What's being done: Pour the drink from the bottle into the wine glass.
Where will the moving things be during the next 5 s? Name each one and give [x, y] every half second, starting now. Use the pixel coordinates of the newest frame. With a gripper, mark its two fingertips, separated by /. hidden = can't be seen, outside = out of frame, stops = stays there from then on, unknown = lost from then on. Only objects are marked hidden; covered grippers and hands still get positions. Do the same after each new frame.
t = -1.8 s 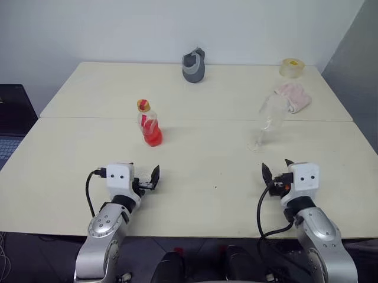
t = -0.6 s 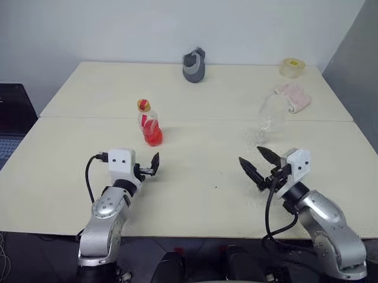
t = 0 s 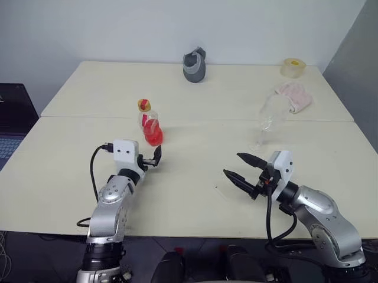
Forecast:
plastic bottle of red drink: [149, 125] [149, 125] [149, 125] [160, 127] [171, 130] [187, 133] [198, 136] [207, 138] [202, 146] [191, 167] [197, 146]
yellow bottle cap with red tape: [144, 105] [144, 105] [144, 105] [156, 107] [169, 110] [186, 113] [199, 115] [208, 117] [202, 124] [194, 147] [199, 124]
left gripper: [134, 143]/[160, 144] [138, 131]/[164, 133] [141, 119]/[165, 120] [153, 119]/[173, 123] [165, 120]/[181, 125] [184, 123]/[197, 130] [197, 126]/[209, 133] [207, 128]/[219, 136] [209, 137]/[216, 145] [199, 156]/[206, 170] [203, 136]/[212, 147]
right gripper: [223, 170]/[237, 154] [221, 171]/[234, 154] [223, 166]/[237, 150] [217, 148]/[232, 132] [212, 130]/[227, 115] [205, 116]/[217, 105] [201, 113]/[210, 105] [198, 111]/[204, 105] [191, 120]/[196, 111] [193, 150]/[189, 131] [189, 127]/[195, 107]

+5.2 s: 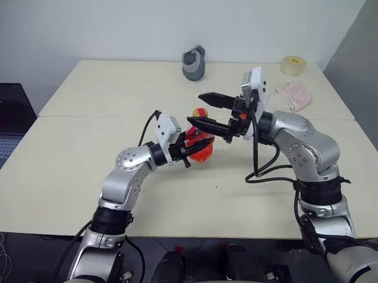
plastic bottle of red drink: [200, 138] [202, 137] [202, 137] [200, 142] [195, 150] [192, 151] [191, 133] [194, 132] [195, 133] [194, 138] [193, 143]
yellow bottle cap with red tape: [200, 114] [202, 116] [202, 116] [200, 121] [196, 127] [191, 128] [190, 109] [194, 109] [194, 110] [193, 115] [193, 121]
left gripper: [204, 128]/[215, 138] [207, 128]/[216, 137] [209, 129]/[216, 137] [206, 133]/[214, 143] [203, 141]/[211, 151] [199, 143]/[207, 153] [195, 126]/[204, 133] [198, 125]/[208, 132] [199, 126]/[209, 133] [198, 130]/[208, 138] [197, 134]/[207, 143]
right gripper: [187, 119]/[198, 97] [189, 110]/[194, 100] [190, 111]/[194, 101] [187, 118]/[190, 108] [191, 129]/[192, 114] [205, 135]/[206, 108] [198, 131]/[206, 103] [187, 115]/[202, 91] [182, 114]/[198, 90] [187, 123]/[200, 98] [192, 132]/[203, 105]

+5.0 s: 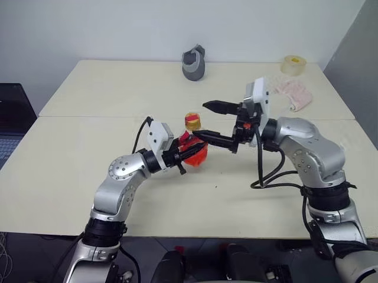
plastic bottle of red drink: [193, 143] [194, 143] [192, 146] [193, 142] [192, 144] [192, 145] [190, 151] [189, 157] [194, 154] [192, 148] [161, 126]
yellow bottle cap with red tape: [193, 121] [193, 120] [191, 123] [193, 119] [192, 119] [192, 120] [203, 114] [230, 140] [255, 155] [265, 161] [265, 162]
left gripper: [197, 134]/[207, 143] [199, 133]/[209, 141] [198, 137]/[207, 144] [198, 134]/[207, 141] [198, 135]/[207, 142] [198, 137]/[207, 144] [196, 143]/[204, 151] [197, 149]/[204, 156] [202, 146]/[209, 154] [198, 141]/[206, 147] [157, 118]/[171, 122]
right gripper: [192, 132]/[203, 105] [178, 120]/[192, 94] [210, 120]/[223, 97] [192, 129]/[203, 104] [188, 126]/[196, 106] [184, 124]/[189, 109] [193, 118]/[197, 107] [221, 143]/[225, 134] [247, 154]/[255, 150] [250, 154]/[269, 148] [226, 156]/[243, 137]

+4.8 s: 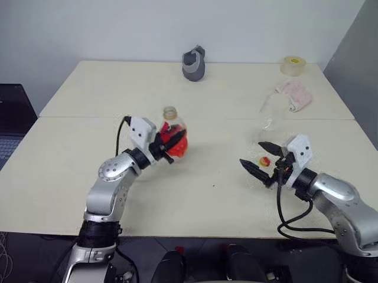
plastic bottle of red drink: [174, 133] [142, 116] [140, 121] [140, 124] [140, 124] [140, 124] [140, 124] [135, 126] [139, 125] stops
clear wine glass: [268, 121] [268, 121] [268, 121] [268, 121] [268, 120] [269, 120] [269, 119] [249, 111] [207, 124] [197, 127] [197, 127]
left gripper: [173, 125]/[186, 130] [133, 108]/[149, 110] [129, 116]/[151, 118] [124, 129]/[150, 131] [140, 140]/[164, 146] [162, 148]/[183, 159] [184, 156]/[203, 173] [169, 161]/[190, 175] [140, 171]/[164, 182] [136, 163]/[162, 173] [125, 157]/[151, 161]
right gripper: [239, 159]/[258, 143] [207, 151]/[221, 130] [207, 149]/[222, 129] [206, 148]/[221, 128] [219, 145]/[235, 129] [236, 139]/[252, 130] [253, 134]/[269, 131] [236, 128]/[243, 126] [201, 141]/[207, 138] [191, 147]/[201, 139] [209, 168]/[221, 151]

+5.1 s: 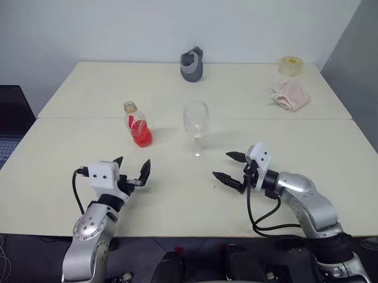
plastic bottle of red drink: [140, 124] [140, 124] [140, 124] [139, 125] [146, 115] [158, 98] [161, 91] [166, 87] [166, 82] stops
left gripper: [123, 156]/[149, 159] [115, 129]/[142, 131] [123, 121]/[148, 124] [129, 118]/[147, 120] [139, 107]/[155, 110] [154, 93]/[165, 103] [160, 83]/[166, 97] [168, 76]/[170, 92] [172, 73]/[170, 88] [177, 74]/[172, 89] [176, 72]/[170, 87]
right gripper: [213, 172]/[226, 153] [199, 162]/[214, 139] [201, 159]/[216, 137] [202, 157]/[218, 136] [207, 143]/[224, 124] [208, 129]/[226, 110] [207, 126]/[225, 109] stops

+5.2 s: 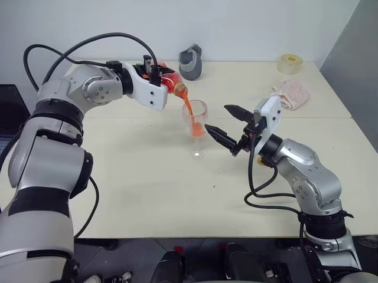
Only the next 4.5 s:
plastic bottle of red drink: [167, 78] [168, 76] [168, 75] [168, 72] [160, 74] [141, 106] [141, 133] [144, 130] stops
left gripper: [175, 71]/[169, 85] [176, 68]/[170, 83] [177, 67]/[170, 81] [174, 63]/[170, 78] [159, 65]/[164, 78] [136, 100]/[151, 103] [134, 126]/[149, 128] [136, 123]/[151, 124] [135, 124]/[153, 125] [134, 124]/[154, 125]
right gripper: [204, 124]/[224, 106] [204, 124]/[224, 106] [205, 124]/[224, 107] [205, 124]/[224, 106] [208, 129]/[227, 110] [225, 148]/[246, 132] [235, 158]/[257, 144] [225, 187]/[239, 161] [225, 182]/[239, 157] [225, 177]/[239, 153]

